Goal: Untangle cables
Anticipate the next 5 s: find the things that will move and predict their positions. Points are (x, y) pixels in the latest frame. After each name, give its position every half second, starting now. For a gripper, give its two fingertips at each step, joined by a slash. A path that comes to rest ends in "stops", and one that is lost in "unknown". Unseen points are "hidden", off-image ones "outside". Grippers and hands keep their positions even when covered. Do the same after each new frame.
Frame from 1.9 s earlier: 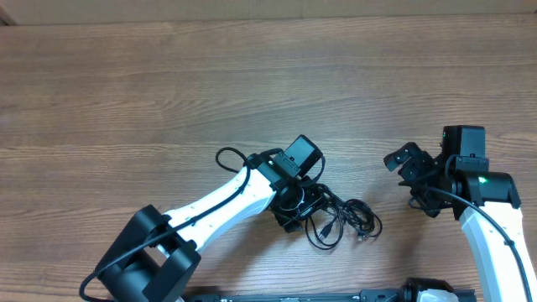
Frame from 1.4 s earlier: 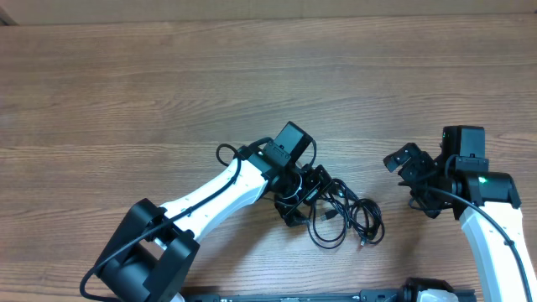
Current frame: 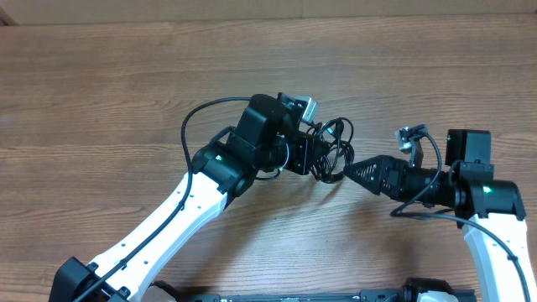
tangled black cables: (331, 151) (352, 162) (353, 164) (356, 164) (359, 163) (359, 163) (351, 161) (342, 162) (330, 172) (306, 159) (297, 170)
robot's left gripper: (327, 148)/(327, 148) (352, 159)/(352, 160) (354, 158)/(354, 158) (362, 155)/(362, 155) (361, 166)/(361, 166) (342, 169)/(362, 168) (339, 169)/(355, 168) (344, 166)/(346, 166) (303, 143)/(304, 143) (290, 135)/(291, 135) (255, 165)/(293, 156)
robot's right gripper: (346, 171)/(363, 177) (348, 173)/(355, 169) (353, 171)/(353, 171) (361, 165)/(361, 165) (378, 169)/(378, 169) (368, 163)/(368, 163) (354, 160)/(354, 160) (351, 162)/(351, 162) (356, 179)/(356, 179) (357, 181)/(380, 191) (355, 179)/(384, 190)

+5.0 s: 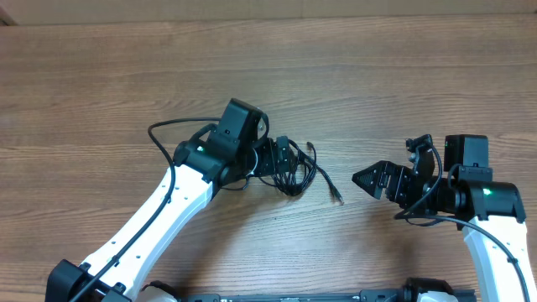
tangled black cables: (297, 170) (296, 171) (294, 171) (304, 161) (331, 173) (337, 174) (339, 170) (349, 178) (333, 172) (317, 166) (289, 161)
robot's left gripper: (255, 165)/(293, 156) (250, 188)/(275, 180) (257, 183)/(275, 177) (288, 155)/(288, 155) (332, 178)/(332, 178) (338, 174)/(338, 174) (345, 174)/(345, 174) (346, 177)/(346, 177) (319, 156)/(319, 156) (288, 140)/(288, 140) (248, 137)/(248, 137)
robot's right gripper: (355, 179)/(384, 190) (355, 178)/(384, 190) (355, 178)/(384, 189) (348, 177)/(368, 185) (334, 179)/(346, 178) (333, 184)/(338, 184) (353, 181)/(361, 184) (372, 185)/(383, 192) (366, 180)/(402, 201) (362, 183)/(398, 202) (352, 179)/(386, 196)

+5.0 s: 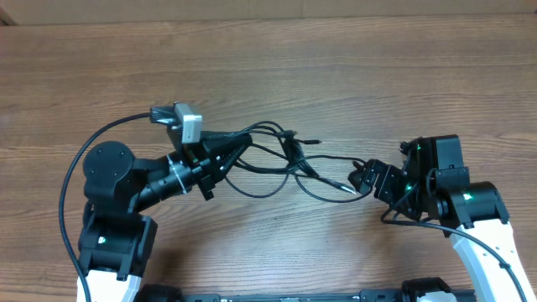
tangled black cables: (289, 161) (282, 165) (272, 171) (253, 185) (264, 193) (285, 195) (294, 192) (309, 169) (347, 144) (320, 164) (310, 182)
robot's left gripper: (248, 137)/(248, 137) (244, 146)/(245, 146) (232, 134)/(232, 134) (248, 154)/(248, 154) (255, 159)/(255, 160) (295, 162)/(295, 162) (303, 157)/(304, 160) (264, 161)/(282, 169) (251, 155)/(278, 165) (278, 144)/(299, 175) (290, 149)/(306, 185)
robot's right gripper: (352, 179)/(386, 196) (324, 195)/(329, 179) (327, 191)/(328, 178) (338, 142)/(355, 165) (328, 159)/(341, 163) (304, 181)/(315, 181) (302, 181)/(303, 181) (327, 156)/(327, 156) (375, 136)/(375, 136) (347, 145)/(347, 145) (324, 170)/(324, 170)

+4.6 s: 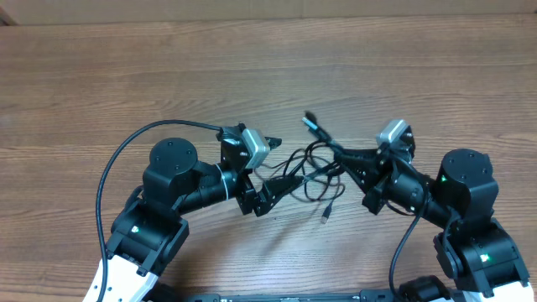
tangled black cables: (311, 170) (309, 185) (307, 200) (310, 193) (305, 180) (302, 180) (297, 176) (289, 174) (290, 177) (293, 181) (296, 185)
robot's left gripper: (281, 144)/(301, 177) (291, 153)/(304, 182) (305, 171)/(308, 176) (304, 163)/(304, 163) (293, 149)/(293, 149) (287, 148)/(287, 148) (274, 144)/(274, 144) (253, 140)/(253, 140) (298, 159)/(298, 160) (290, 155)/(306, 173) (279, 151)/(297, 165)
robot's right gripper: (338, 154)/(338, 154) (323, 173)/(323, 173) (323, 173)/(323, 173) (323, 167)/(332, 151) (322, 169)/(340, 147) (323, 161)/(323, 161) (317, 174)/(317, 174) (316, 185)/(316, 185) (319, 171)/(319, 171) stops

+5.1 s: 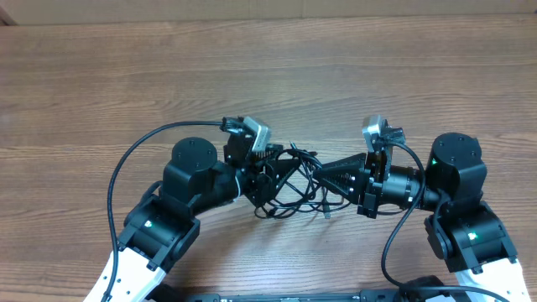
tangled black cables: (296, 185) (298, 182) (301, 179) (304, 177) (309, 178) (302, 177) (300, 175) (309, 188) (307, 187) (310, 180) (307, 168)
robot's left gripper: (285, 150)/(299, 162) (298, 157)/(298, 157) (294, 153)/(294, 153) (311, 158)/(311, 158) (320, 163)/(320, 163) (301, 158)/(301, 159) (309, 158)/(309, 158) (327, 186)/(327, 187) (317, 154)/(317, 154) (283, 136)/(283, 136) (309, 145)/(309, 146)
robot's right gripper: (316, 172)/(316, 172) (310, 187)/(325, 162) (317, 173)/(338, 154) (321, 163)/(336, 155) (348, 156)/(349, 156) (327, 159)/(360, 158) (328, 172)/(358, 153) (331, 169)/(343, 157) (336, 178)/(336, 178) (350, 167)/(350, 167) (350, 165)/(388, 168)

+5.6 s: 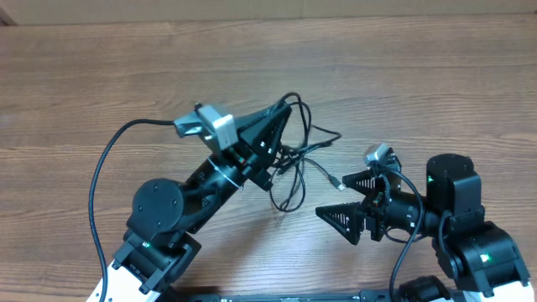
tangled black cables: (296, 153) (298, 156) (286, 155) (277, 168) (278, 176) (278, 177) (278, 177) (278, 177) (279, 176) (312, 175) (359, 174)
robot's left gripper: (287, 105)/(287, 106) (290, 106)/(290, 106) (279, 93)/(279, 93) (194, 123)/(194, 123) (121, 149)/(122, 149) (162, 160)/(203, 142) (201, 170)/(240, 162) (198, 177)/(235, 179) (181, 177)/(225, 179) stops
robot's right gripper: (319, 210)/(341, 181) (303, 190)/(311, 164) (288, 196)/(288, 196) (311, 174)/(311, 174) (349, 151)/(349, 151) (352, 151)/(355, 151) (332, 169)/(361, 174) (296, 202)/(319, 199) (308, 185)/(308, 185) (373, 101)/(373, 101) (361, 104)/(361, 104)

